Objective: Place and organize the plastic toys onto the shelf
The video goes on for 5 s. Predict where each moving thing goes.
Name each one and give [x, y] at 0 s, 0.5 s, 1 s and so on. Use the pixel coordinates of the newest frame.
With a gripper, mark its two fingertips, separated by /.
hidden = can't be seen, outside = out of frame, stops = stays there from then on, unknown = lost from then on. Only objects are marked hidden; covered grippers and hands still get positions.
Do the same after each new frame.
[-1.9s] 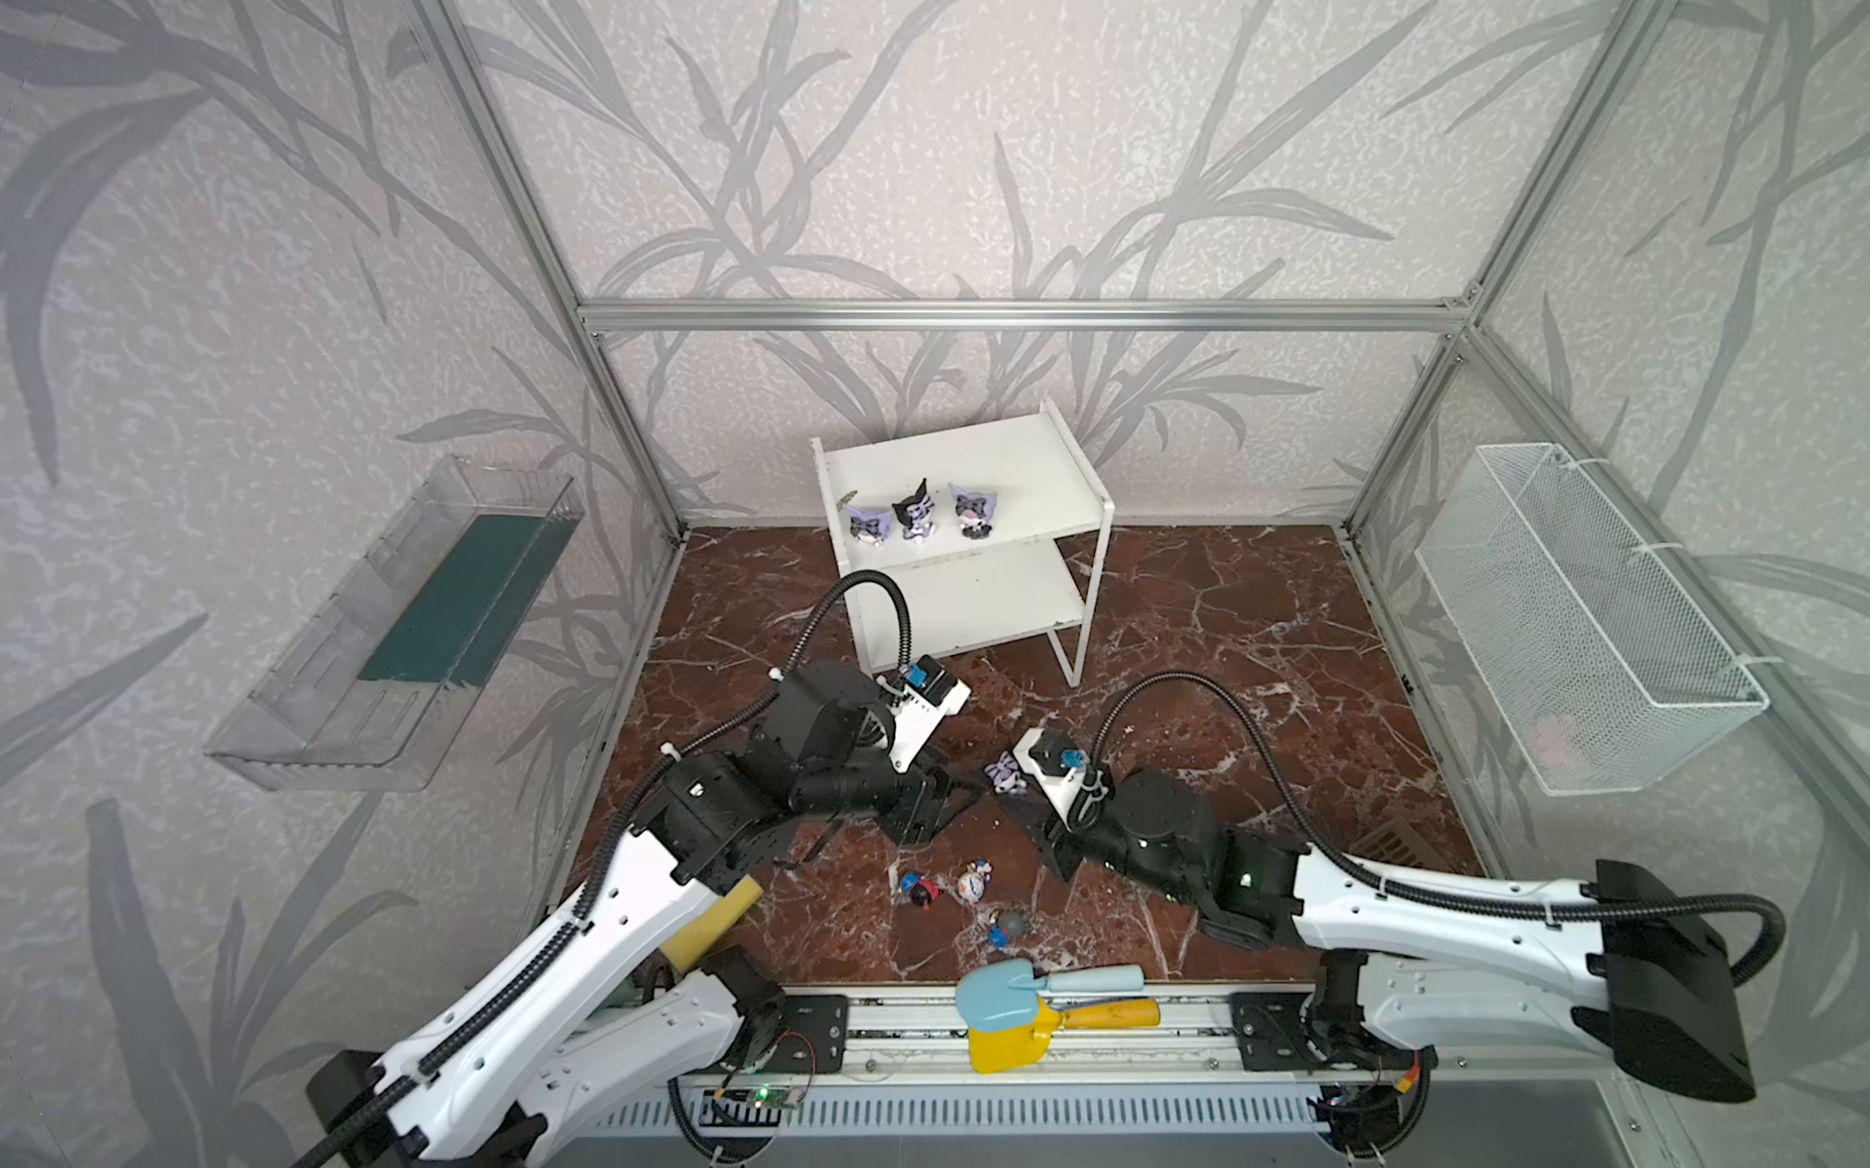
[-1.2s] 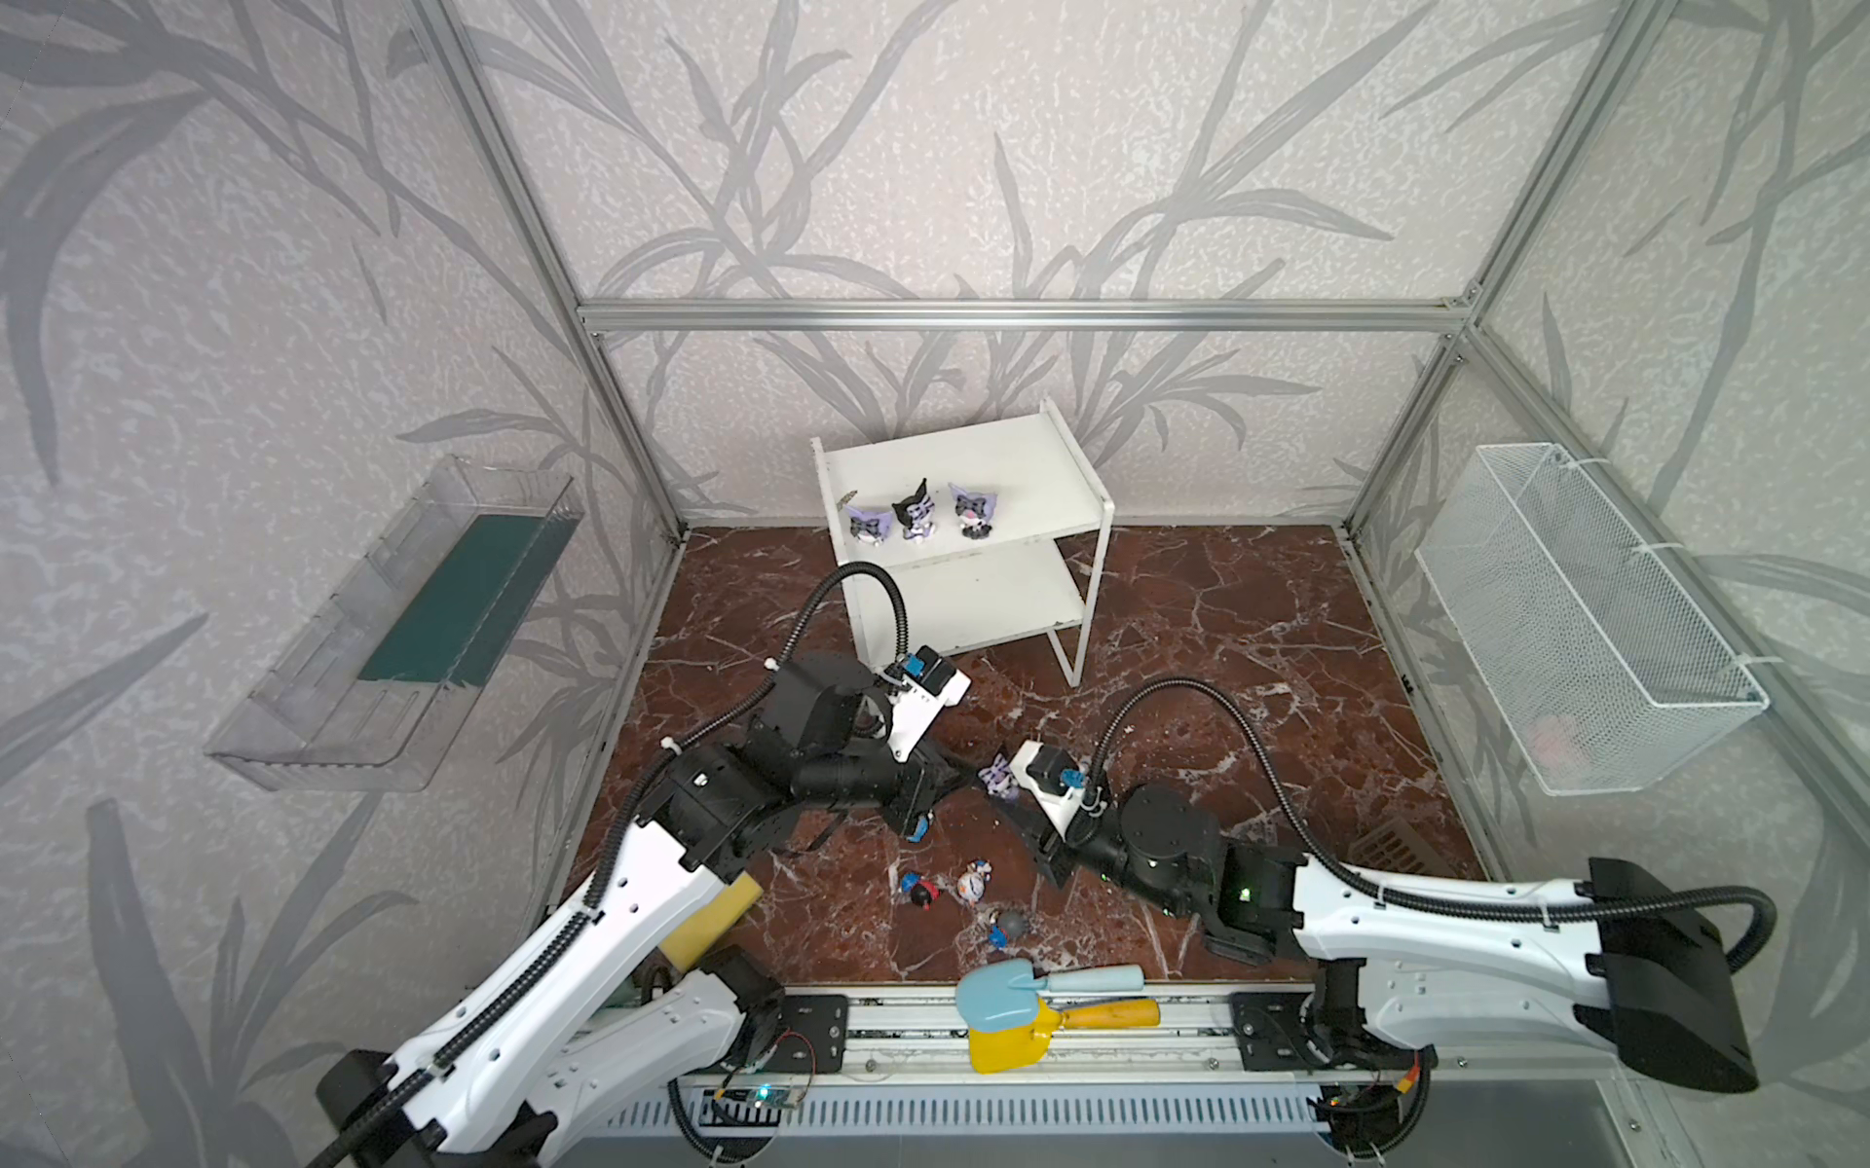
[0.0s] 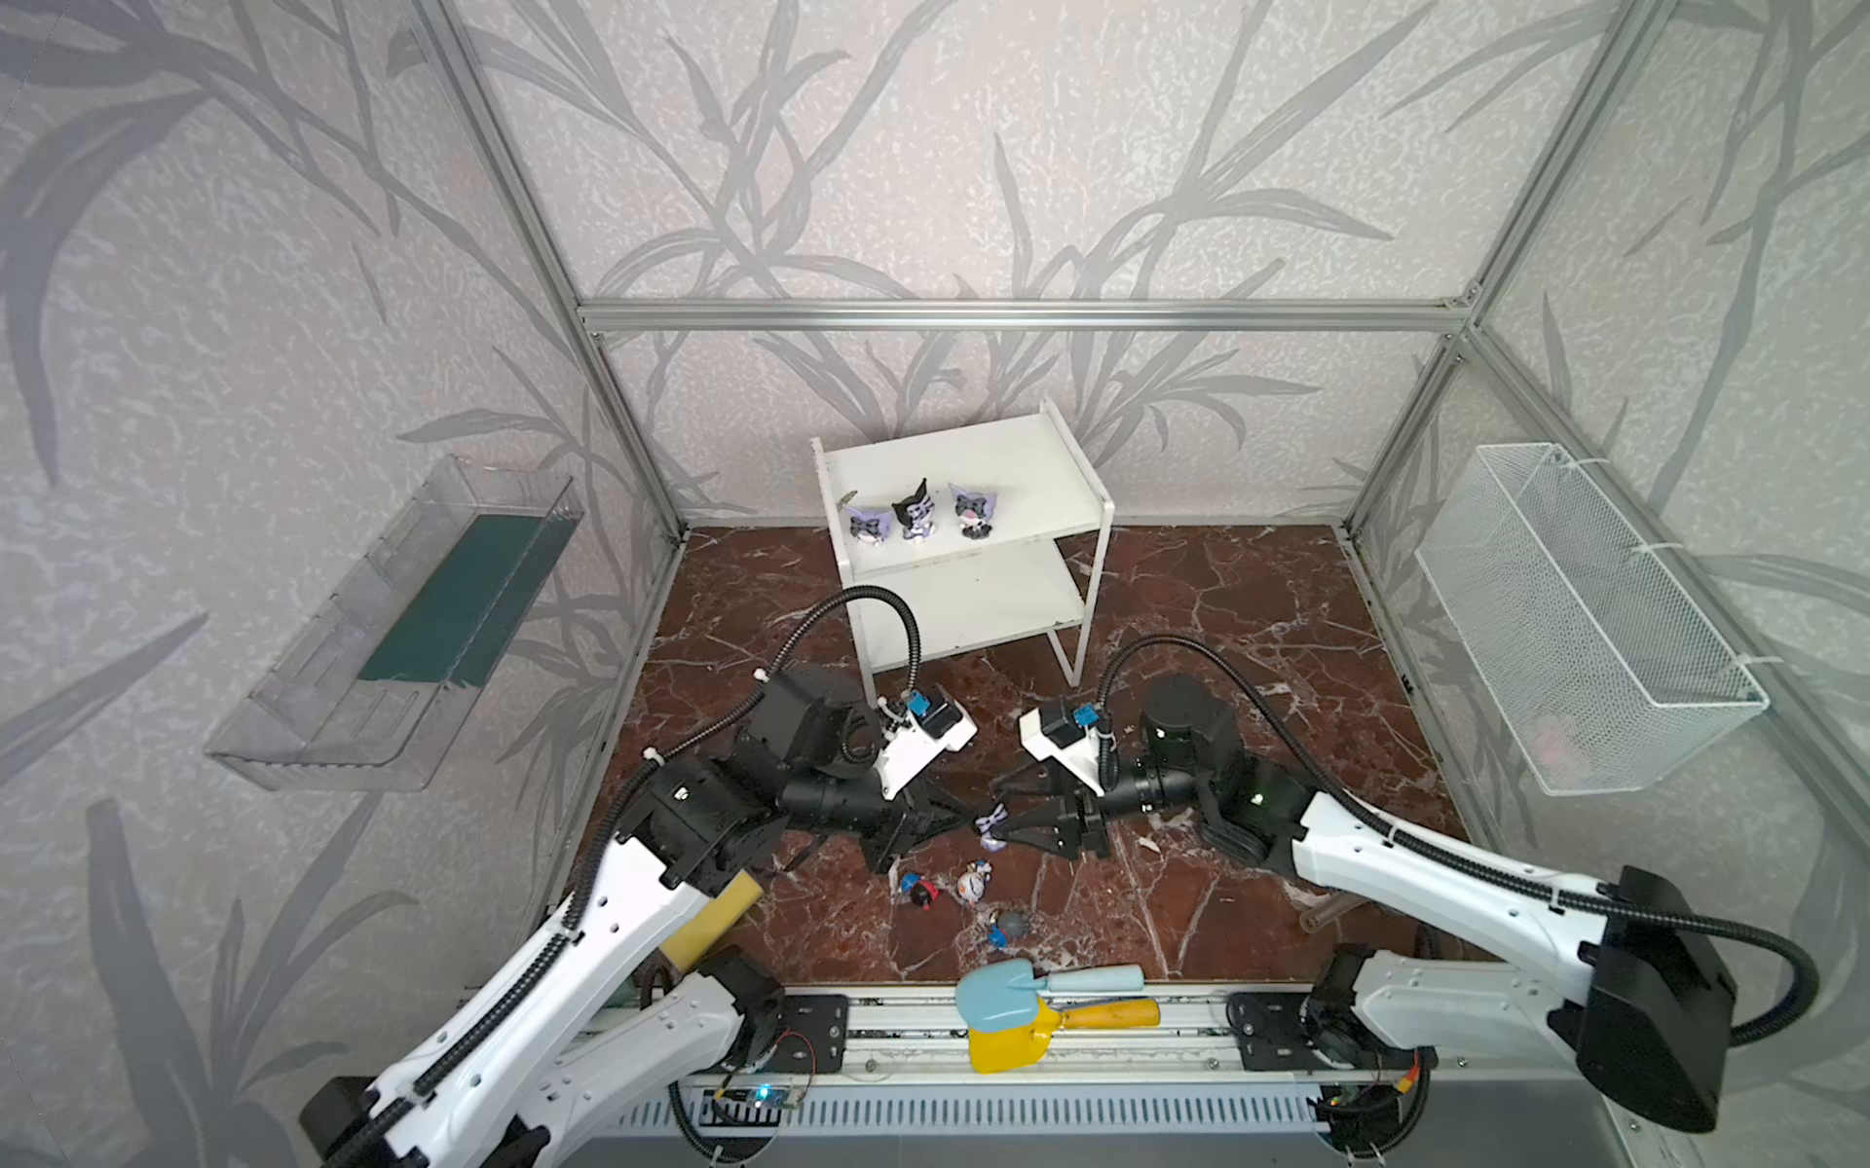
purple figurine with black ears: [991, 826] [988, 835] [988, 832] [987, 828] [988, 801] [1014, 635] [1037, 511] [1041, 493] stops
left gripper: [982, 821]/[976, 809] [979, 826]/[976, 815] [979, 823]/[976, 811] [978, 820]/[976, 808] [975, 814]/[970, 802] [970, 791]/[950, 777] [969, 764]/[941, 751] [977, 735]/[948, 725] stops
right gripper: [991, 835]/[993, 783] [982, 838]/[982, 800] [984, 848]/[978, 800] [981, 854]/[976, 804] [979, 819]/[980, 787] [1005, 655]/[1013, 625] [1028, 531]/[1040, 502] [1033, 513]/[1044, 484] stops

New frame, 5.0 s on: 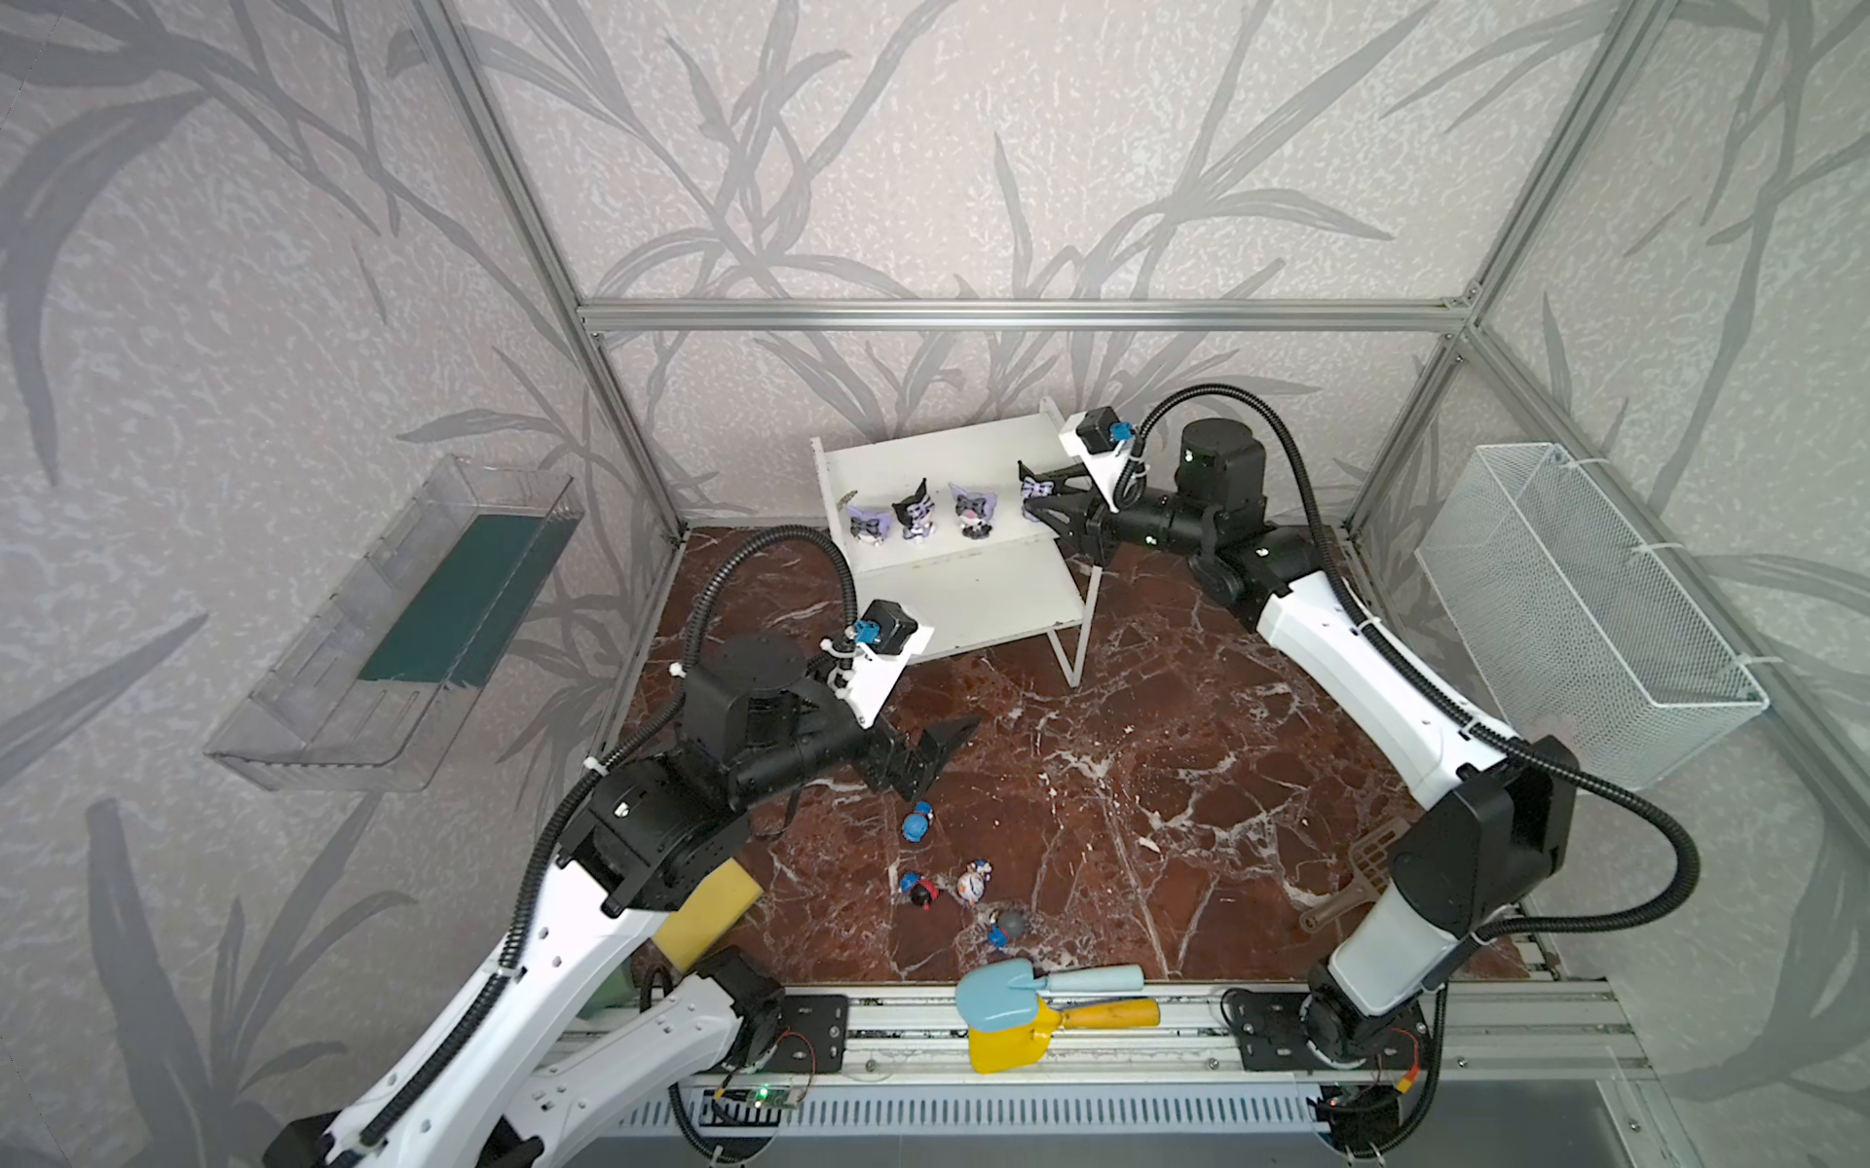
blue and grey figurine: [1005, 929] [1005, 929] [1005, 929] [1005, 929] [1005, 929] [1005, 929] [1005, 929] [1005, 929] [1005, 929] [1014, 919] [1038, 894]
left gripper: [979, 724]/[950, 715] [976, 724]/[950, 715] [976, 724]/[950, 715] [976, 724]/[950, 715] [976, 724]/[950, 715] [974, 739]/[947, 731] [967, 770]/[939, 760] [960, 780]/[931, 769] [958, 773]/[929, 763] stops
right gripper: [1026, 508]/[1040, 479] [1026, 511]/[1040, 481] [1028, 513]/[1045, 479] [1030, 515]/[1051, 475] [1040, 525]/[1065, 480] [1064, 624]/[1090, 589] [1064, 819]/[1086, 799] [1022, 919]/[1045, 898] [1000, 929]/[1024, 911] [1012, 928]/[1032, 910] [1036, 903]/[1054, 884]

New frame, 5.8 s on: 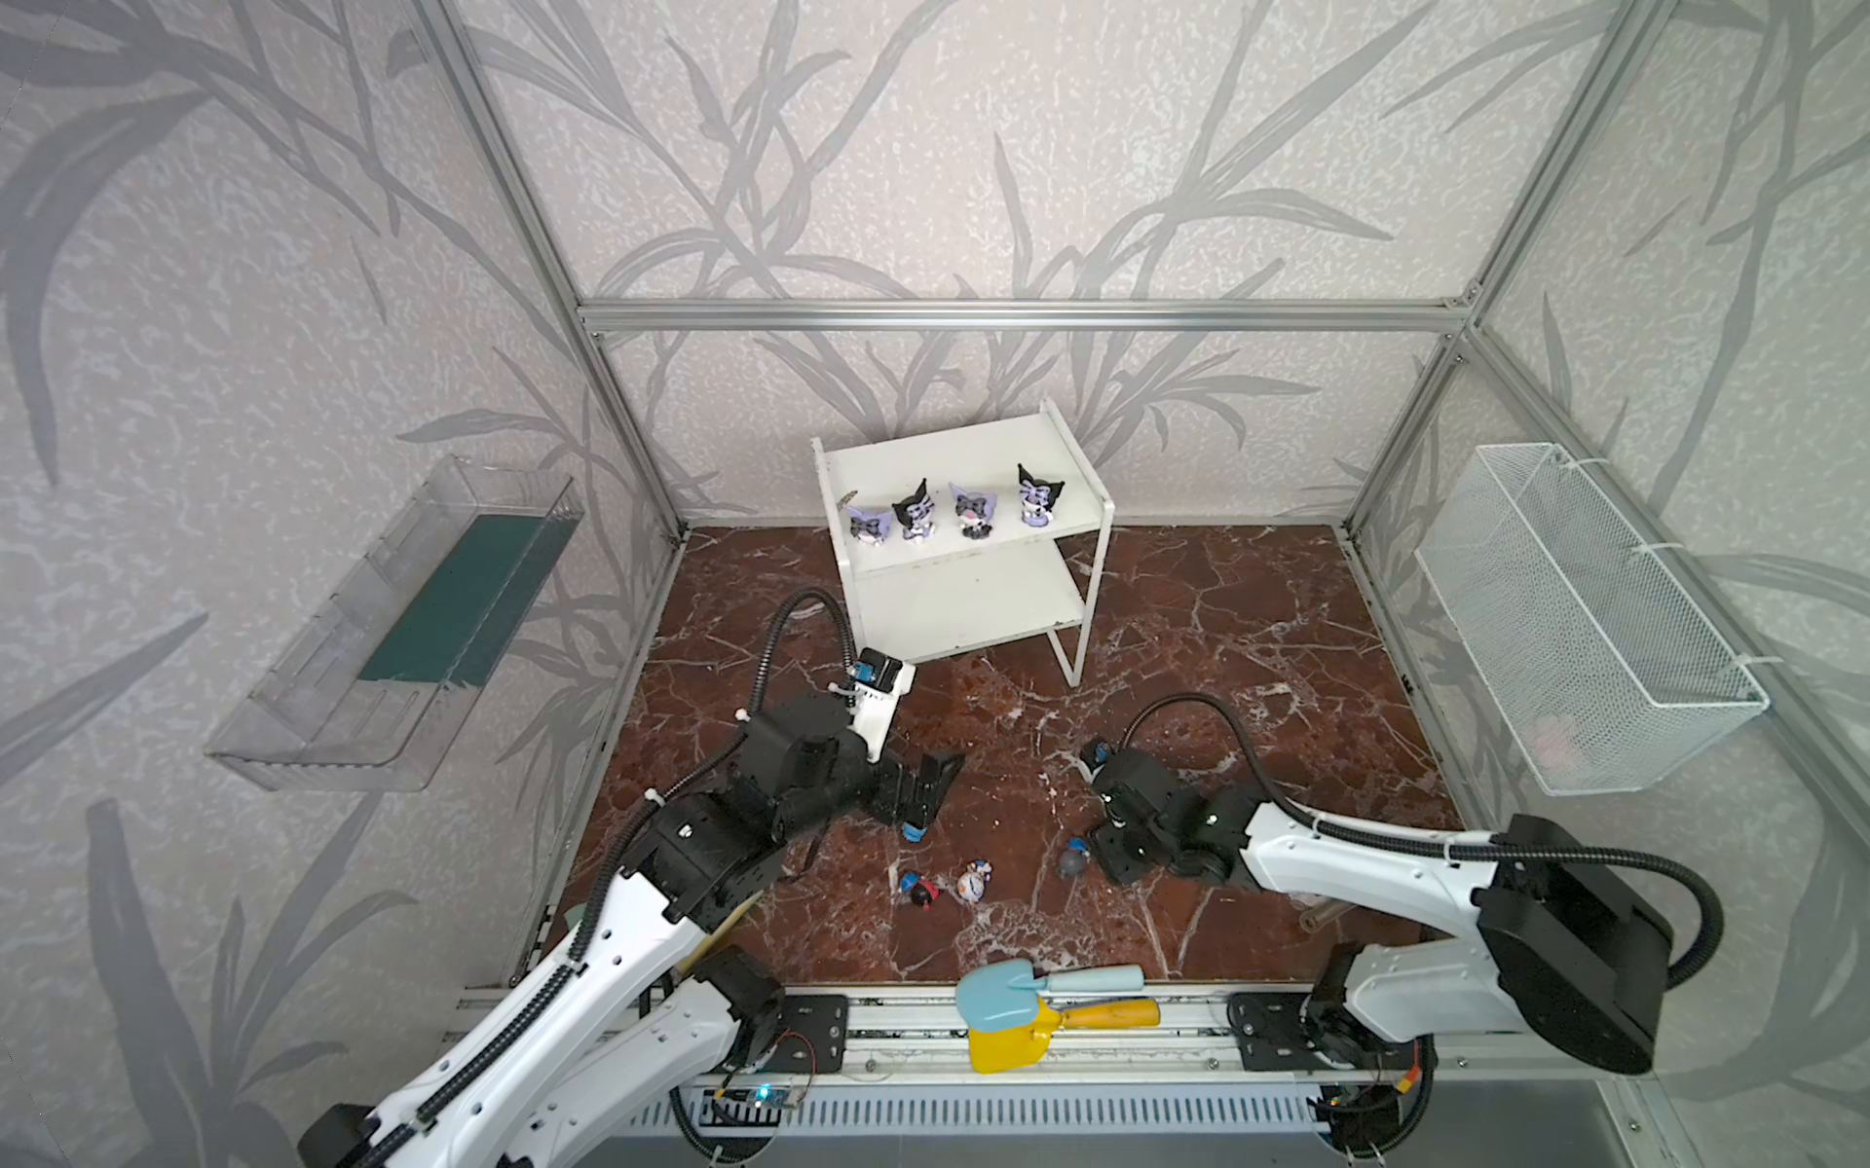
blue and grey figurine: [1075, 856] [1062, 865] [1048, 874] [1036, 879] [1031, 864] [1040, 831] hidden [950, 785] [950, 785] hidden hidden
left gripper: [961, 759]/[932, 753] [959, 758]/[930, 753] [957, 757]/[928, 753] [955, 757]/[926, 755] [957, 770]/[927, 763] [968, 807]/[939, 793] [1006, 834]/[977, 819] [972, 798]/[943, 788] [926, 793]/[897, 784] [919, 809]/[890, 797] [920, 826]/[891, 812]
right gripper: [1075, 864]/[1090, 844] [1061, 874]/[1074, 854] [1046, 885]/[1058, 864] [1033, 891]/[1045, 870] [1029, 875]/[1043, 855] [1040, 843]/[1052, 822] [1059, 843]/[1076, 820] [1028, 891]/[1046, 867] [966, 905]/[986, 881] [954, 910]/[968, 883] [955, 917]/[961, 885]

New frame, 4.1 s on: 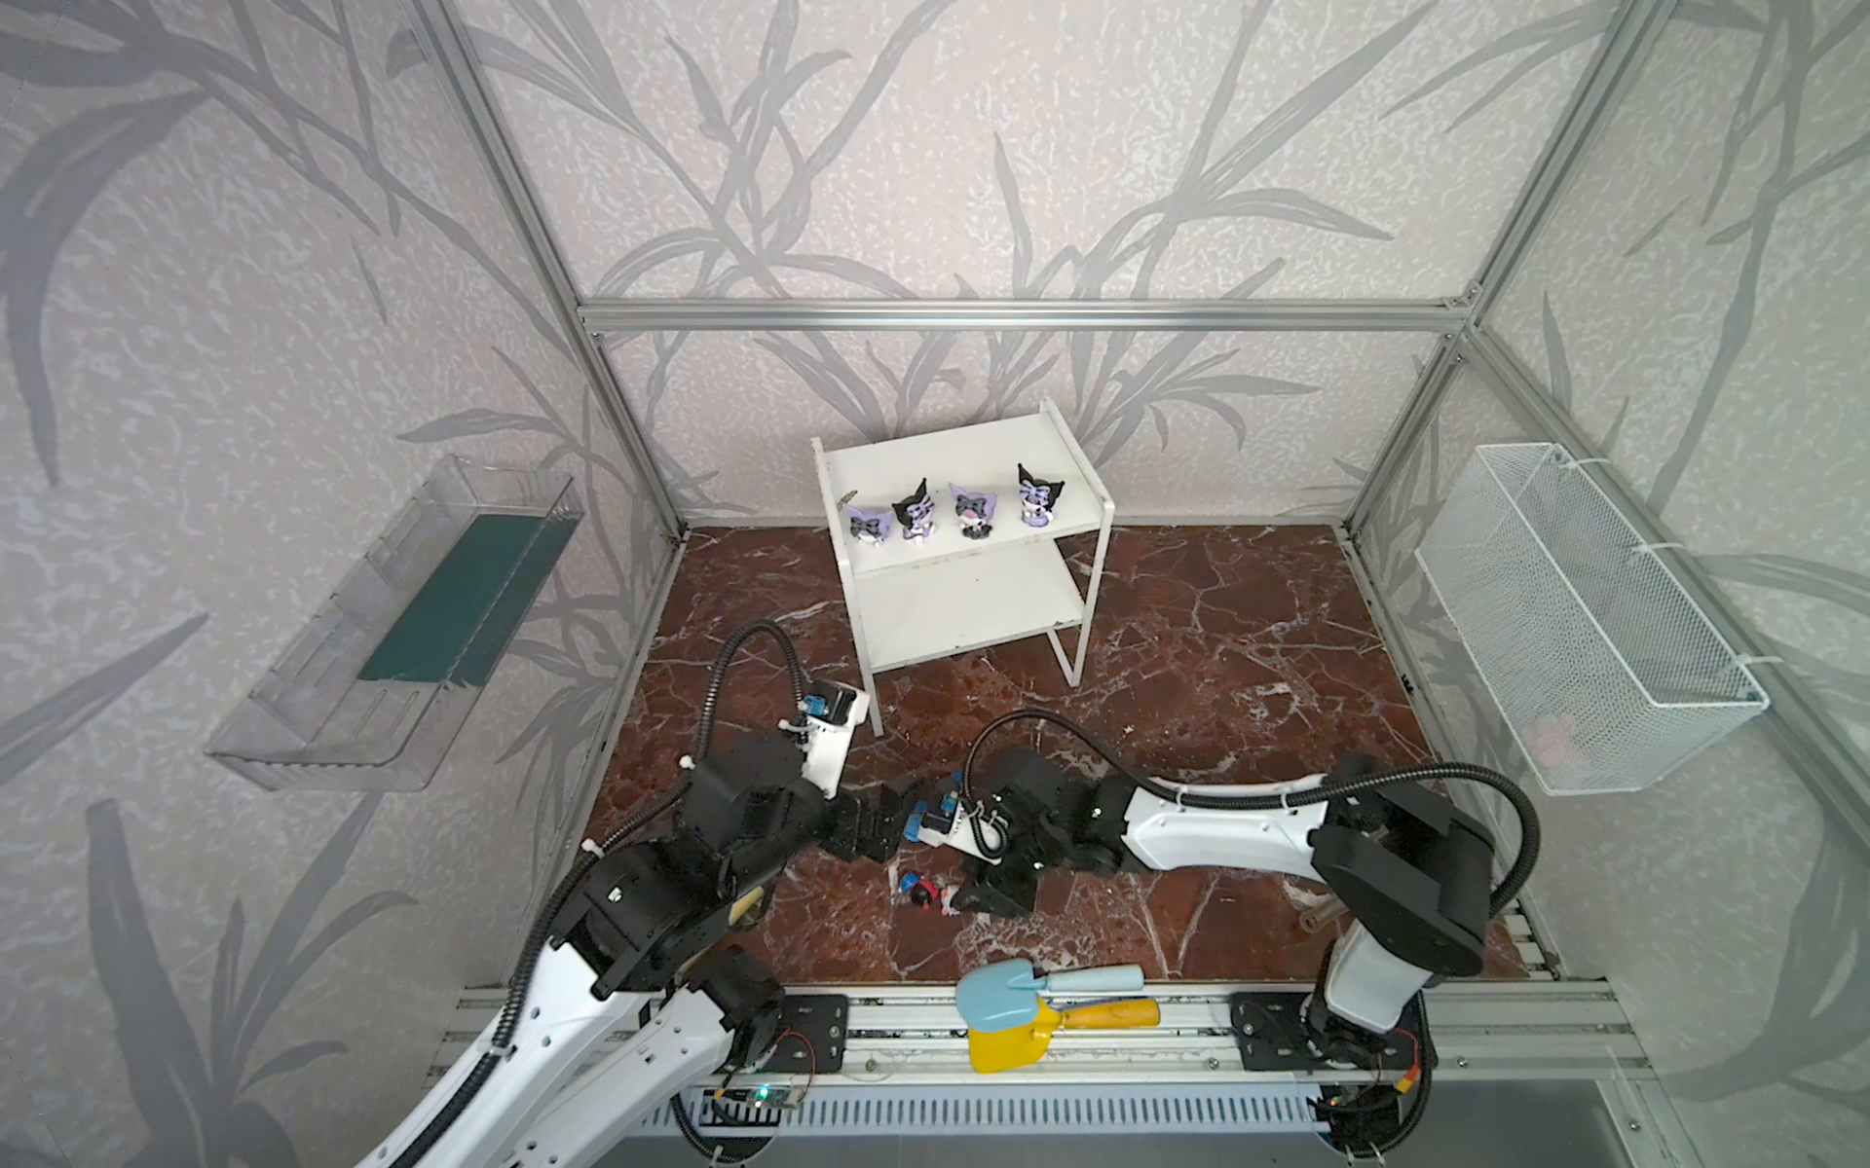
pink and white figurine: [958, 896] [958, 896] [958, 896] [958, 896] [954, 887] [932, 838] [917, 707] [909, 668] [905, 633] stops
right gripper: [953, 905]/[973, 882] [954, 912]/[967, 883] [955, 916]/[961, 885] [953, 913]/[959, 885] [949, 898]/[958, 878] [929, 850]/[944, 829] [909, 721]/[929, 707] [901, 682]/[921, 668] [897, 647]/[917, 633] stops

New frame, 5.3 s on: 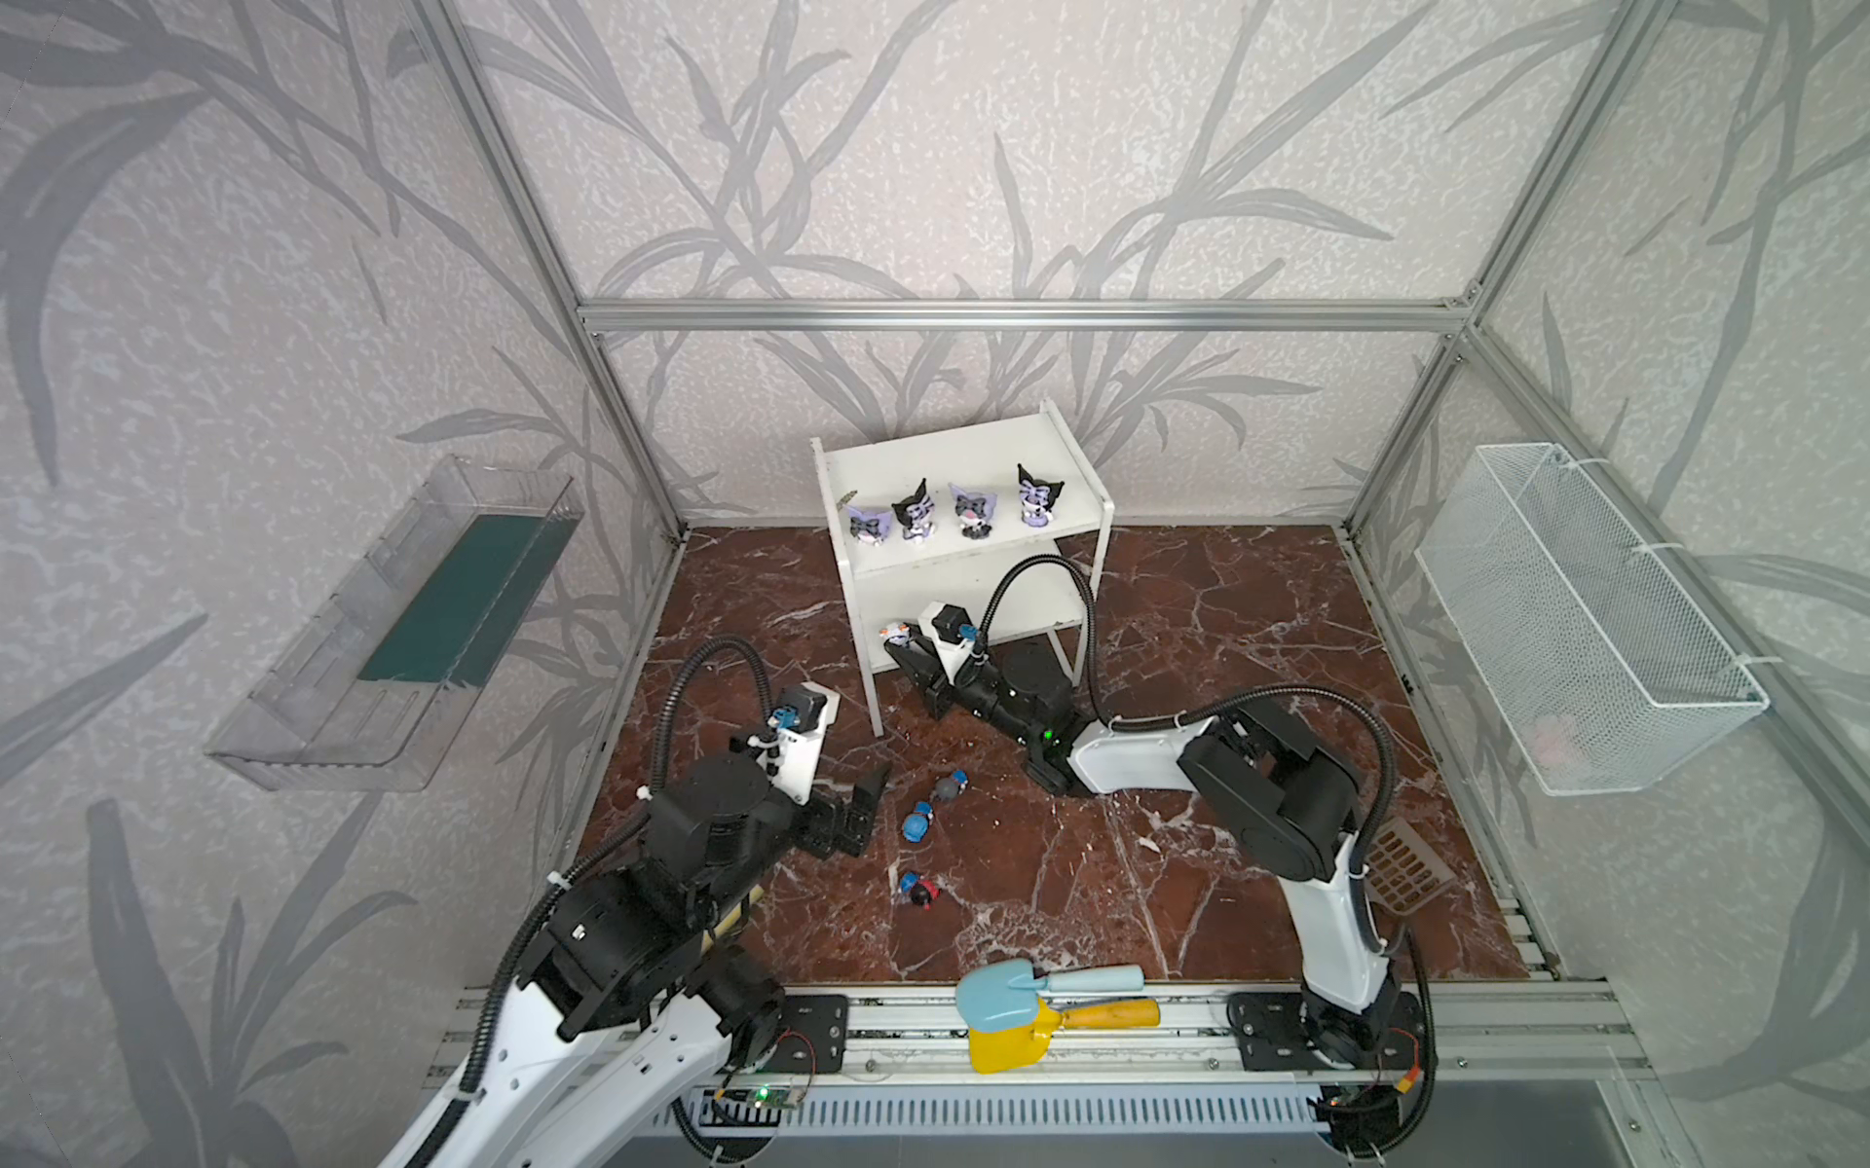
right gripper: [885, 648]/[909, 634] [883, 652]/[909, 634] [885, 654]/[912, 634] [885, 656]/[913, 635] [885, 660]/[915, 637] [885, 666]/[920, 642] [891, 672]/[926, 648] [901, 669]/[936, 646] [911, 712]/[943, 689] [920, 765]/[948, 744] [930, 819]/[954, 798]

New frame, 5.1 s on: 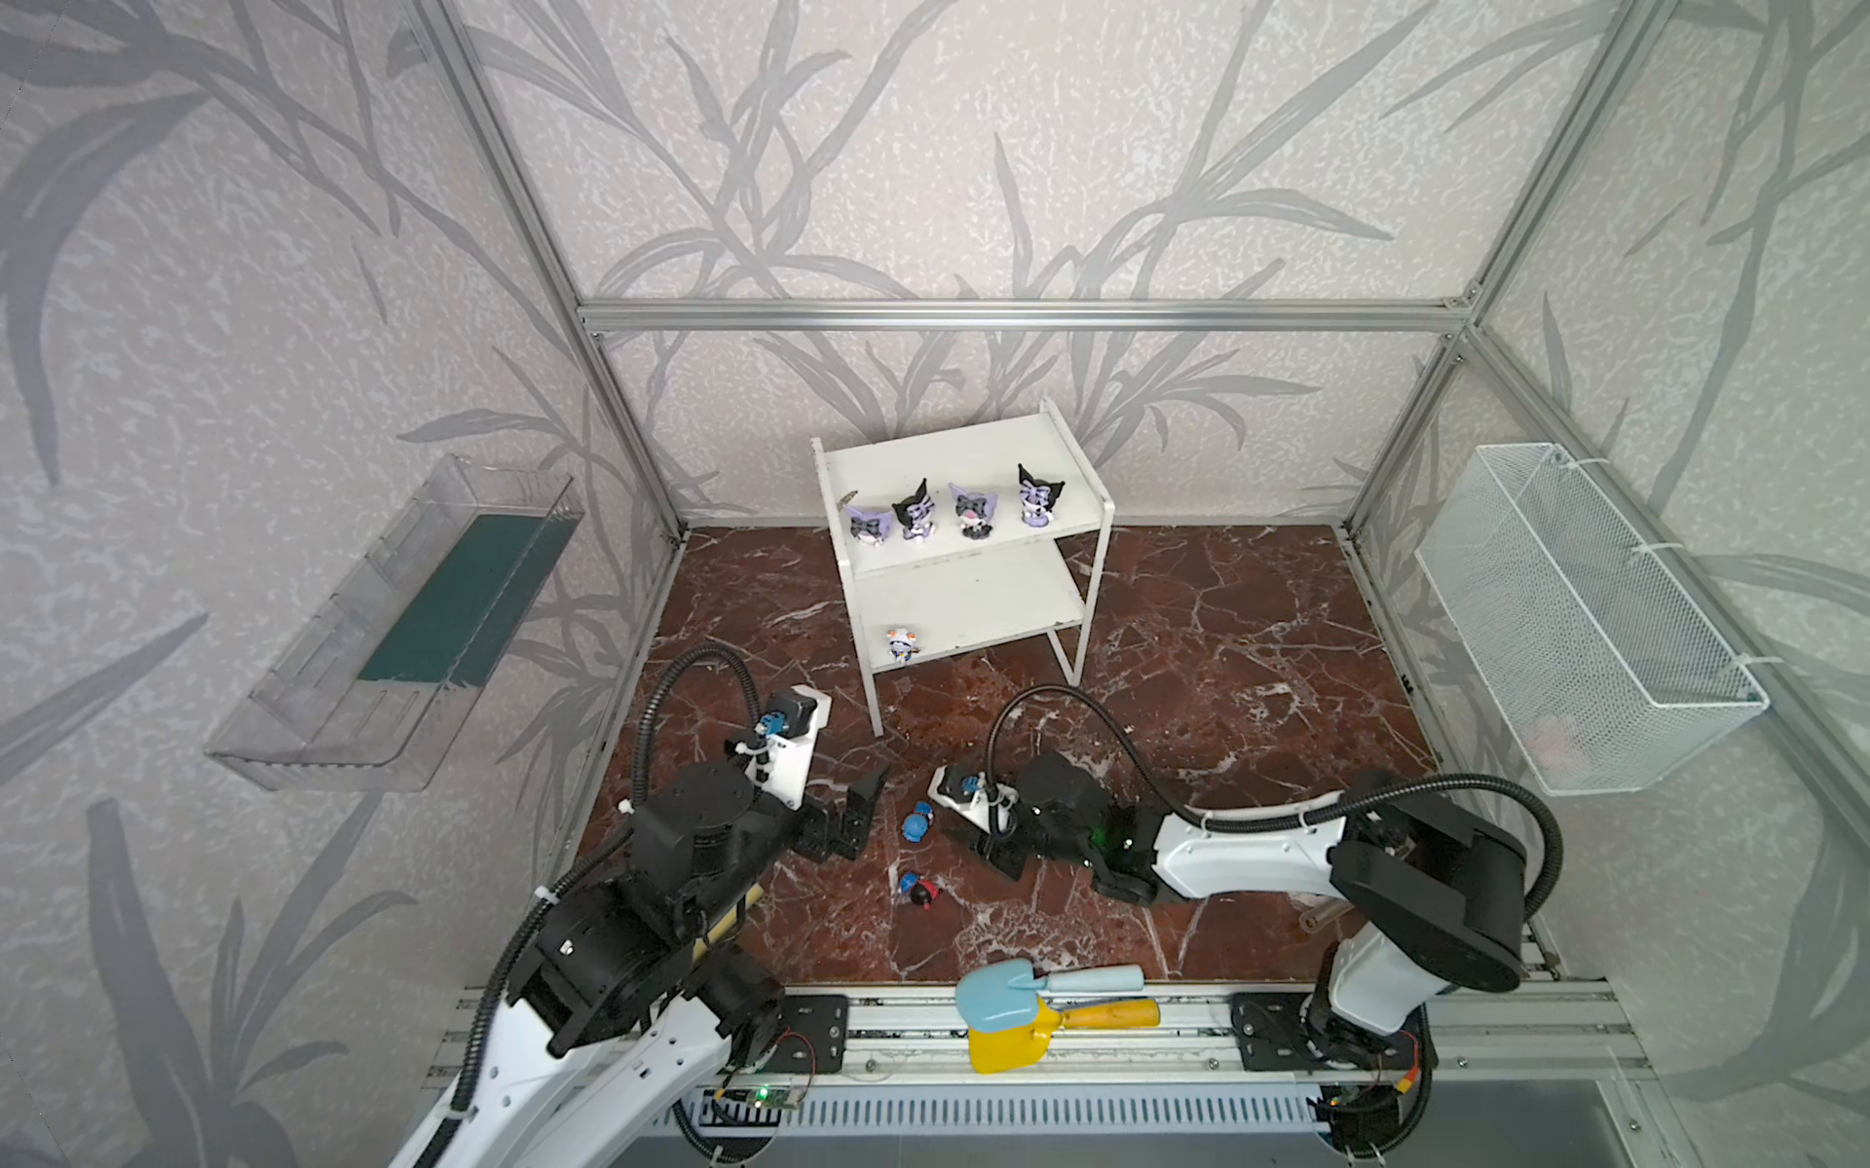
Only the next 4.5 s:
bright blue figurine: [917, 823] [917, 823] [917, 823] [917, 823] hidden hidden hidden hidden [957, 778] [958, 718]
left gripper: [885, 768]/[856, 780] [873, 770]/[847, 779] [856, 766]/[830, 778] [844, 768]/[818, 783] [844, 768]/[818, 783] [844, 768]/[818, 783] [850, 765]/[824, 780] stops
right gripper: [932, 829]/[955, 809] [920, 844]/[939, 821] [908, 843]/[932, 821] [906, 839]/[932, 822] [909, 844]/[932, 827] [912, 850]/[932, 832] [920, 853]/[940, 835] [936, 832]/[953, 814] [951, 791]/[966, 769] [957, 732]/[971, 711]

